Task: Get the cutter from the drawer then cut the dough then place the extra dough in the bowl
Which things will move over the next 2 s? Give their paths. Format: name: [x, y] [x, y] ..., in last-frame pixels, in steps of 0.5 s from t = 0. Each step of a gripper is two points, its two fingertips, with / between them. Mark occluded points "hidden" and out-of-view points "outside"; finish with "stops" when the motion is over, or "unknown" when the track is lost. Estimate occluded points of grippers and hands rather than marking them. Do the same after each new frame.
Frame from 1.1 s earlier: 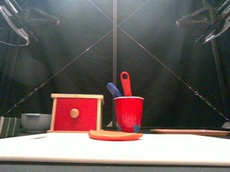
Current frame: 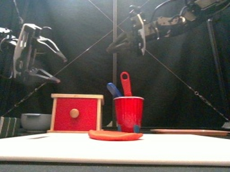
left gripper: [66, 61]/[60, 82] [69, 82]/[56, 99] [76, 94]/[60, 111] [81, 104]/[66, 119] [78, 110]/[70, 117]
right gripper: [107, 50]/[107, 52] [88, 77]/[90, 78] [86, 94]/[87, 95] stops

